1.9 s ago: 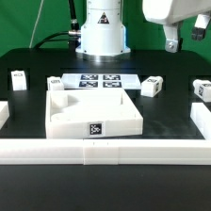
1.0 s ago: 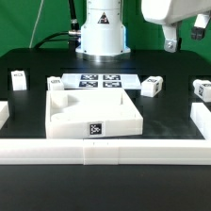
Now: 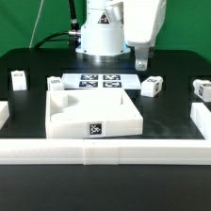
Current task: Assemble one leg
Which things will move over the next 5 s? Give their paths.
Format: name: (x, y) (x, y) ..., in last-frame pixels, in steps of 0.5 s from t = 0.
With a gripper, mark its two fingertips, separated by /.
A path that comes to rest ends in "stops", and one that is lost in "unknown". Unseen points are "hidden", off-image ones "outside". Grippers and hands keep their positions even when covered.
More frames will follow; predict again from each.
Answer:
white square tabletop: (93, 113) (93, 113) (93, 113) (93, 113) (93, 113) (93, 113) (93, 113) (94, 116) (94, 117) (111, 118) (144, 122)
gripper: (145, 67)/(151, 57) (142, 68)/(147, 58) (127, 79)/(120, 70) (121, 81)/(114, 71) (104, 87)/(97, 76) (95, 103)/(90, 90) (95, 106)/(91, 95) (93, 102)/(93, 100) (93, 101)/(93, 100) (110, 101)/(109, 100) (145, 106)/(145, 104)

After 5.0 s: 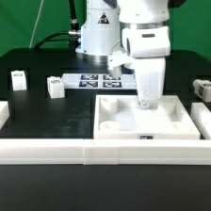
white square tabletop: (144, 122) (157, 125) stops
gripper: (145, 106)/(145, 104) (155, 109)/(155, 108) (156, 112)/(153, 106) (157, 117)/(152, 102) (159, 104)/(156, 91) (169, 84)/(169, 74) (164, 84)/(173, 74) (177, 79)/(204, 74) (193, 75)/outside (188, 74)/outside (189, 77)/outside

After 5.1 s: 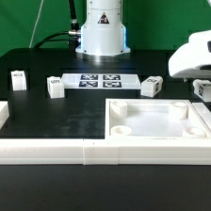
white table leg: (204, 90) (204, 90) (204, 90) (203, 90) (203, 79) (202, 68) (199, 66) (178, 60) (190, 66) (198, 74) (202, 77)
gripper: (190, 80)/outside (192, 88)/outside (195, 89)/outside (199, 89)/(209, 89) (198, 77)/(209, 77) (196, 66)/(209, 66) (188, 67)/(201, 66) (169, 60)/(184, 59) (182, 66)/(196, 64) (191, 75)/(207, 73) (192, 75)/(208, 73)

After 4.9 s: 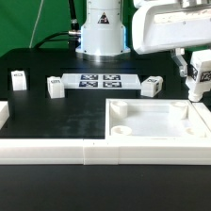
white table leg: (201, 75) (208, 87) (204, 94) (201, 102) (199, 108) (199, 110) stops
gripper: (191, 75)/(207, 73) (199, 85)/outside (187, 97)/(204, 95) (189, 103)/(205, 100) (187, 110)/(204, 108) (188, 110)/(205, 108) (177, 112)/outside (178, 95)/outside (176, 100)/outside (180, 100)/outside (186, 102)/outside

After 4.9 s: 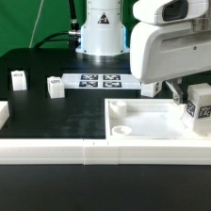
gripper: (186, 102)/outside (192, 101)/(209, 97) (189, 100)/(209, 99) (191, 98)/(209, 101) (193, 97)/(209, 102) (179, 100)/outside (179, 104)/outside (182, 106)/outside (189, 104)/(207, 100) (189, 102)/(209, 102) (193, 100)/(207, 105)

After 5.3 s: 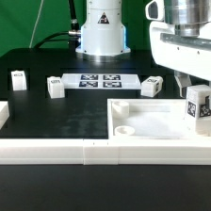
gripper: (194, 100)/(207, 105) (181, 99)/outside (181, 100)/outside (185, 102)/outside (191, 101)/outside (188, 100)/(207, 103) (189, 99)/(202, 105) (188, 97)/(206, 106) (185, 97)/outside (183, 100)/outside (182, 105)/outside

